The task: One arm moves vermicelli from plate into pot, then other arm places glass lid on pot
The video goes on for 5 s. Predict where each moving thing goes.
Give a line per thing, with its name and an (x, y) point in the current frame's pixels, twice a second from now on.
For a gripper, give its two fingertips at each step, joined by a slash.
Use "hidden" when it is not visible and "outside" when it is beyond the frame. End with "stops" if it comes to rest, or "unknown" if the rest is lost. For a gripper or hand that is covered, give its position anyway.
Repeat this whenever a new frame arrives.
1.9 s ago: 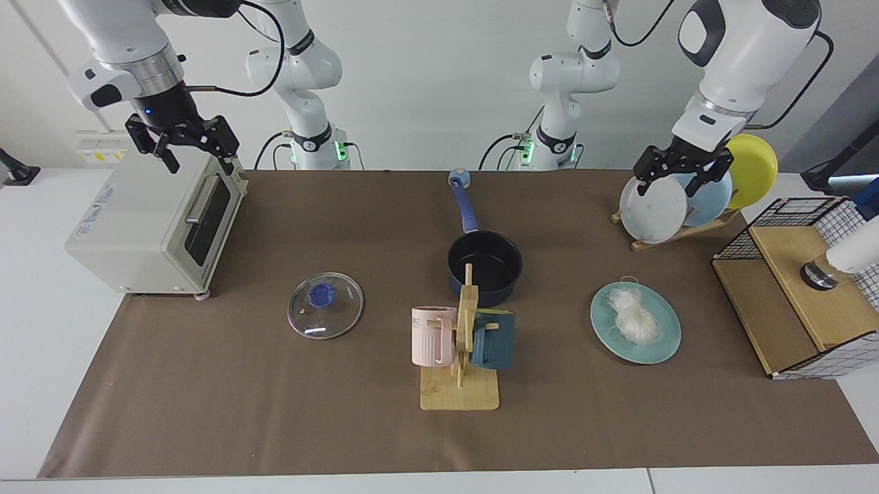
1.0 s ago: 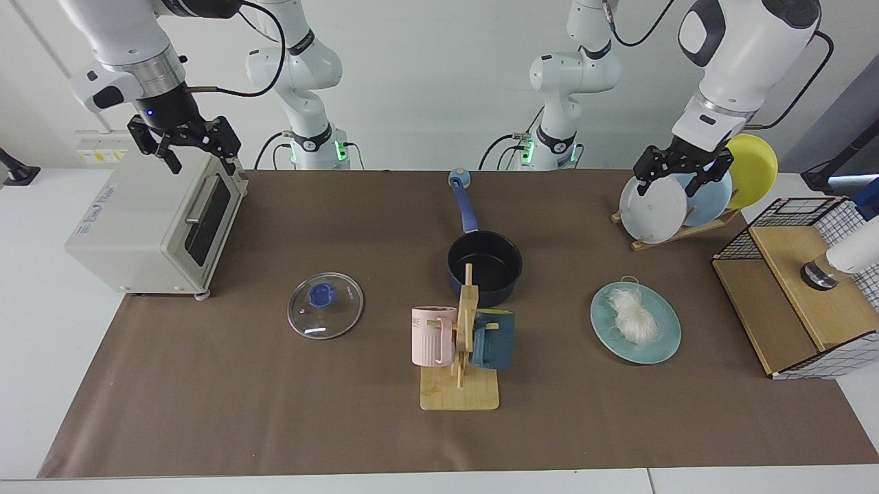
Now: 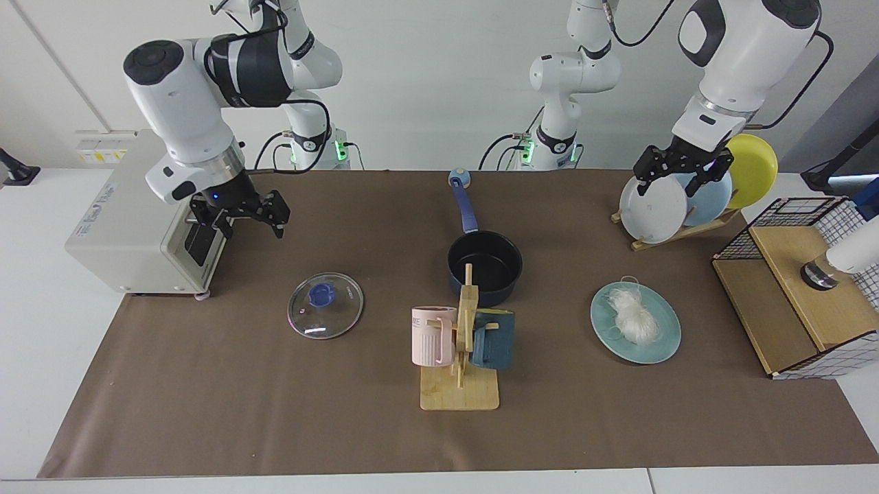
glass lid with blue knob: (325, 305) (325, 305) (325, 305) (325, 305) (325, 305) (322, 304) (316, 301) (289, 250) (287, 239) (305, 229) (343, 211)
white vermicelli bundle: (633, 316) (633, 316) (633, 316) (633, 316) (634, 316) (632, 311) (585, 259) (506, 251) (488, 269) stops
robot's left gripper: (643, 192)/(687, 193) (653, 248)/(691, 240) (641, 311)/(671, 294) (632, 333)/(659, 315) (621, 333)/(646, 317) (633, 329)/(646, 322) (576, 260)/(593, 256) (494, 248)/(511, 246) (475, 266)/(491, 265) (472, 270)/(487, 269) (476, 275)/(505, 273)
robot's right gripper: (235, 240)/(281, 239) (280, 275)/(321, 277) (293, 287)/(331, 288) (301, 296)/(338, 297) (304, 299)/(341, 300) (314, 302)/(335, 302) (309, 300)/(328, 300) (282, 248)/(303, 247) (278, 235)/(299, 234) (297, 226)/(317, 224) (336, 206)/(356, 206)

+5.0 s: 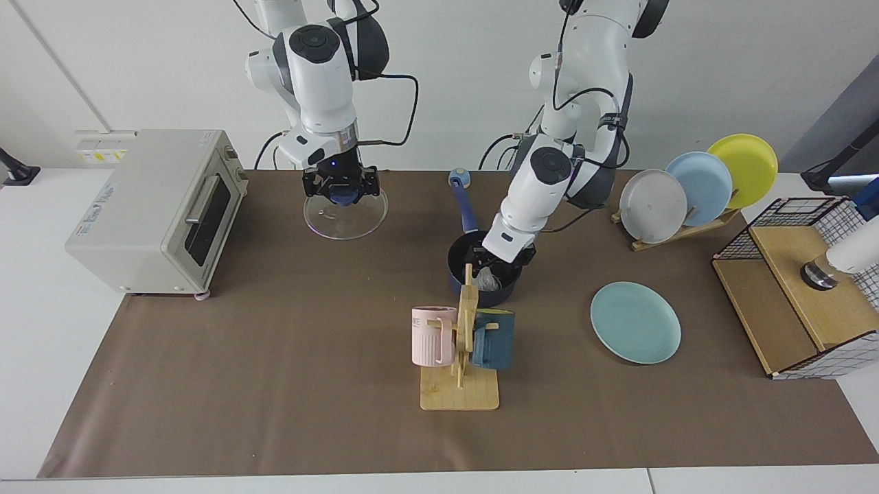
glass lid with blue knob: (345, 210) (370, 214) (430, 218) (473, 239) (485, 256) stops
robot's left gripper: (477, 276)/(508, 273) (536, 257)/(577, 252) (607, 218)/(652, 215) (618, 215)/(663, 215) (616, 215)/(659, 215) (624, 215)/(667, 215) stops
robot's right gripper: (337, 206)/(356, 206) (361, 210)/(380, 210) (421, 214)/(439, 217) (468, 235)/(486, 239) (479, 251)/(497, 255) (481, 258)/(498, 263) (478, 256)/(495, 262) (477, 256)/(494, 262) (477, 256)/(494, 262) (471, 253)/(502, 264) (471, 234)/(511, 246)

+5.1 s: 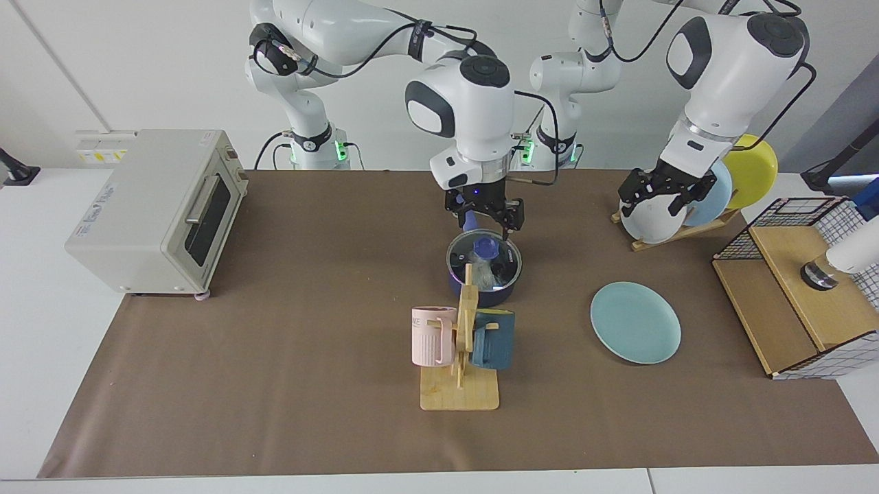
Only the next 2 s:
robot's right gripper: (466, 227)/(506, 239) (405, 213)/(447, 223) (291, 210)/(337, 215) (204, 207)/(252, 209) (184, 178)/(232, 181)

